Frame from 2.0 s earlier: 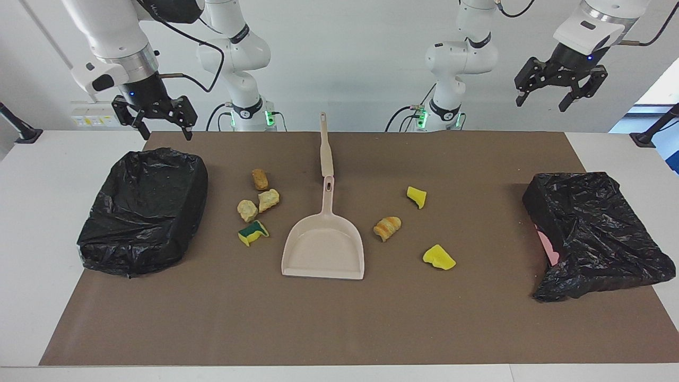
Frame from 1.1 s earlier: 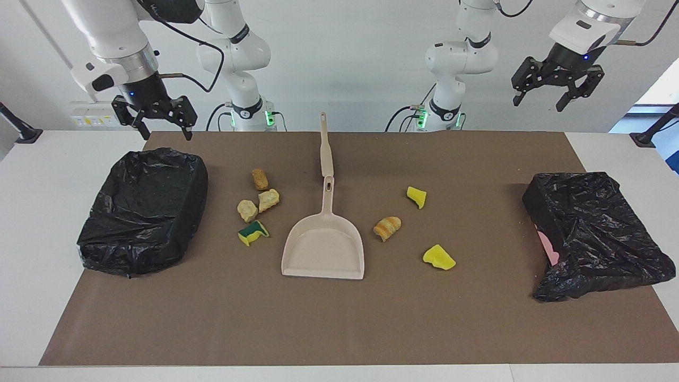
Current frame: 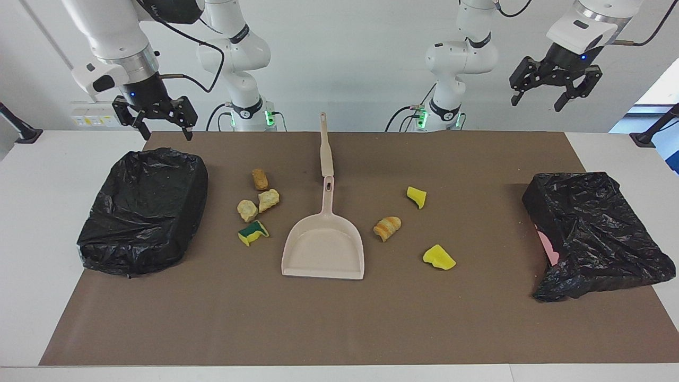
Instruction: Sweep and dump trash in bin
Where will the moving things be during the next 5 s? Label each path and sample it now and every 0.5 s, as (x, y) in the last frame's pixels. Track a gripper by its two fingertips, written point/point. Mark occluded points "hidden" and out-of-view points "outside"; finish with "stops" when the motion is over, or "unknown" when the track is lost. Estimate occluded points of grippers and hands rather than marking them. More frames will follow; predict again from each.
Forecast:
robot's left gripper: (517, 103)/(557, 108) (515, 103)/(555, 108) (514, 103)/(555, 108) (512, 103)/(552, 108) (503, 102)/(543, 108) (472, 103)/(510, 107) (412, 117)/(446, 120) (366, 119)/(397, 122) (338, 118)/(365, 120) (318, 127)/(343, 130) (312, 131)/(336, 132)
robot's right gripper: (150, 137)/(189, 138) (150, 138)/(189, 138) (151, 138)/(189, 138) (151, 137)/(190, 138) (152, 137)/(191, 137) (153, 136)/(191, 136) (154, 136)/(192, 136) (154, 135)/(192, 136) (155, 135)/(193, 135) (156, 135)/(194, 135) (165, 134)/(204, 133)

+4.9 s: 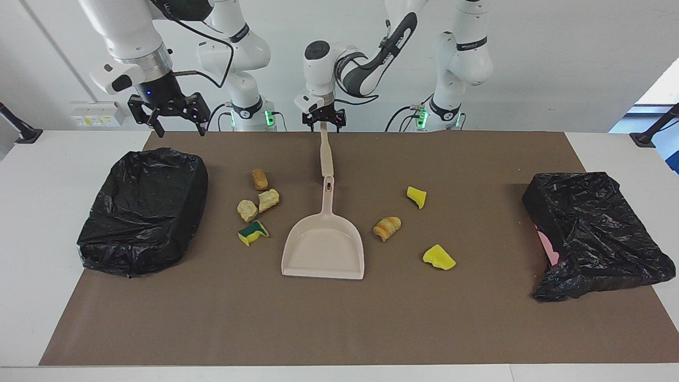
beige dustpan: (324, 242) (324, 242) (324, 242) (324, 242) (324, 242) (324, 242) (324, 242) (324, 242) (321, 241) (327, 240) (310, 212)
beige hand brush: (326, 151) (326, 151) (324, 151) (338, 148) (371, 163) (407, 182) (445, 203) (470, 223) (484, 242) (474, 244) (445, 229)
larger yellow sponge piece: (438, 257) (438, 257) (438, 257) (438, 257) (438, 257) (438, 257) (438, 257) (438, 257) (438, 257) (438, 257) (412, 244)
robot's left gripper: (312, 130)/(336, 131) (315, 133)/(334, 134) (322, 133)/(328, 134) (339, 127)/(346, 128) (368, 137)/(375, 138) (406, 158)/(414, 158) (443, 172)/(451, 173) (474, 194)/(483, 196) (491, 213)/(499, 216) (483, 217)/(491, 220) (456, 202)/(464, 206)
robot's right gripper: (164, 135)/(202, 134) (165, 135)/(203, 134) (165, 135)/(203, 133) (167, 135)/(204, 134) (214, 158)/(250, 159) (273, 203)/(303, 205) (309, 197)/(338, 199) (309, 194)/(336, 196) (318, 197)/(329, 198) (304, 197)/(314, 194) (264, 182)/(271, 174)

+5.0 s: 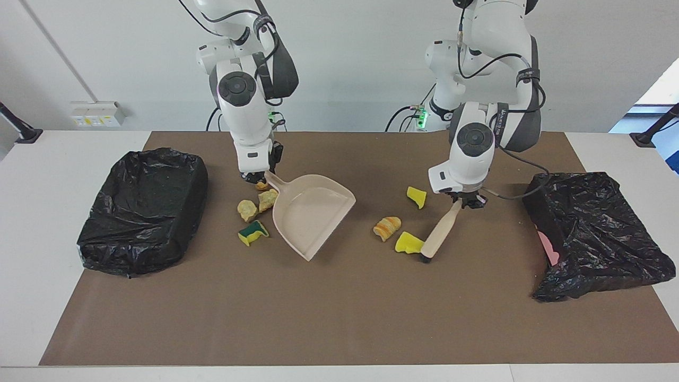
beige dustpan: (309, 210) (324, 202) (330, 200) stops
beige hand brush: (442, 228) (435, 212) (447, 203) (450, 188) (432, 170) (416, 174) (411, 187) (397, 189) (369, 179) (364, 177) (407, 215)
small yellow sponge piece: (417, 196) (417, 196) (417, 196) (417, 196) (417, 196) (415, 198) (407, 205) (387, 212) (348, 218) (333, 220) (331, 222)
larger yellow sponge piece: (410, 243) (396, 237) stops
striped croissant piece: (387, 227) (381, 224) (381, 224) (381, 224) (381, 224) (381, 224) (381, 224) (376, 227) (365, 228) stops
robot's left gripper: (455, 201)/(462, 205) (448, 184)/(456, 188) (445, 177)/(454, 179) (447, 163)/(455, 162) (406, 147)/(412, 143) (389, 162)/(394, 157) (391, 168)/(397, 165) (387, 168)/(394, 167) (364, 157)/(371, 159) (365, 150)/(372, 152) (407, 188)/(415, 191)
robot's right gripper: (263, 182)/(271, 174) (278, 186)/(282, 178) (286, 185)/(289, 178) stops

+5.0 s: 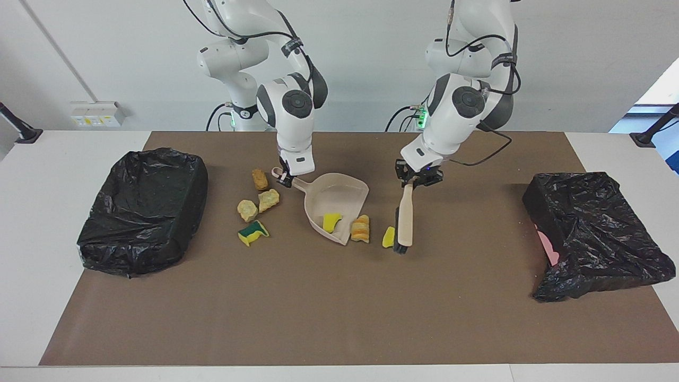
beige dustpan: (332, 204) (331, 204) (331, 204) (331, 204) (331, 204) (323, 201) (278, 194) (193, 177) (133, 164) (116, 159) (111, 160)
beige hand brush: (405, 213) (426, 231) (389, 213) (367, 195) (378, 180) (385, 171) (372, 155) (366, 148) (364, 147) stops
small yellow sponge piece: (331, 222) (331, 222) (321, 217) (315, 213) (315, 212) (306, 210) (259, 201) (170, 185) (111, 172) (106, 171) (112, 175)
larger yellow sponge piece: (397, 238) (397, 238) (364, 225) (344, 211) (347, 202) (340, 200) (297, 192) (214, 176) (156, 163) (144, 156) (142, 155)
striped croissant piece: (361, 228) (361, 228) (341, 220) (329, 212) (330, 208) (322, 206) (277, 198) (191, 181) (133, 169) stops
robot's left gripper: (404, 186)/(412, 188) (430, 204)/(438, 207) (403, 193)/(410, 197) (377, 169)/(383, 172) (393, 152)/(400, 155) (391, 146)/(398, 147) (367, 134)/(374, 134) (356, 128)/(363, 128) (356, 129)/(363, 128) (354, 128)/(361, 128) (353, 132)/(368, 131)
robot's right gripper: (288, 186)/(293, 179) (288, 186)/(293, 179) (288, 186)/(293, 179) (288, 186)/(293, 179) (288, 186)/(293, 179) (283, 183)/(288, 176) (237, 172)/(243, 165) (139, 158)/(149, 150) (70, 133)/(80, 126) (54, 140)/(61, 131) (43, 145)/(47, 136)

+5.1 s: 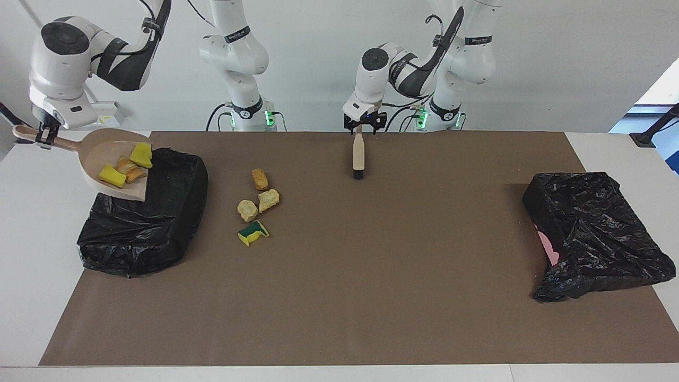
beige dustpan: (109, 160) (115, 166) (115, 163) (106, 155) (99, 148) (103, 146) (151, 143) (218, 171) (274, 211) (329, 242) (359, 254)
small yellow sponge piece: (112, 176) (131, 185) (130, 184) (127, 176) (133, 174) (151, 192) stops
larger yellow sponge piece: (141, 155) (159, 163) (159, 164) (156, 167) (154, 170) (154, 170) hidden (154, 170) stops
striped croissant piece: (131, 169) (154, 184) (155, 184) (150, 186) (147, 188) stops
robot's left gripper: (352, 133)/(371, 133) (355, 142)/(382, 145) (396, 141)/(429, 145) (460, 124)/(498, 128) (497, 104)/(536, 106) (509, 107)/(548, 111) (514, 101)/(554, 105) stops
robot's right gripper: (45, 146)/(48, 137) (50, 151)/(54, 142) (51, 144)/(55, 135) (31, 120)/(36, 111) (41, 125)/(44, 115) (47, 120)/(51, 110) (86, 97)/(94, 89) (176, 120)/(188, 117) (251, 158)/(262, 157) (323, 193)/(334, 193) (354, 208)/(364, 208)

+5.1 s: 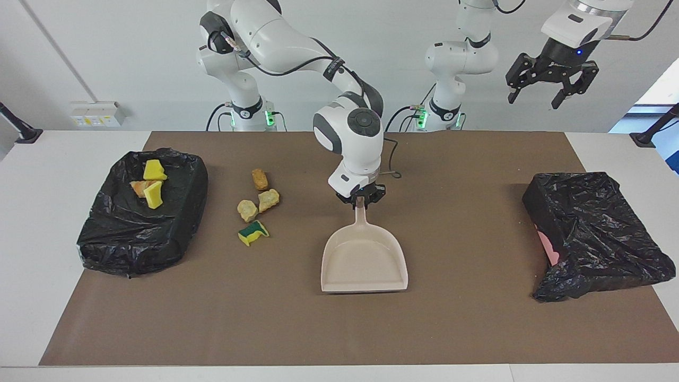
beige hand brush: hidden hidden hidden (359, 149) (359, 149) (359, 149) (359, 149) (359, 149) (359, 149) (343, 145) (305, 145)
robot's left gripper: (513, 101)/(554, 105) (513, 100)/(554, 105) (513, 100)/(554, 105) (511, 103)/(552, 108) (463, 127)/(503, 132) (401, 164)/(436, 170) (368, 191)/(400, 196) (360, 205)/(390, 209) (353, 209)/(382, 212) (355, 212)/(378, 214) (360, 213)/(370, 214)
robot's right gripper: (355, 208)/(365, 208) (359, 210)/(370, 210) (346, 199)/(375, 198) (340, 148)/(369, 147) (343, 121)/(369, 119) (343, 126)/(367, 126) (346, 125)/(369, 124) (349, 126)/(365, 126) (356, 129)/(362, 129) (342, 126)/(349, 127) (303, 120)/(310, 122)

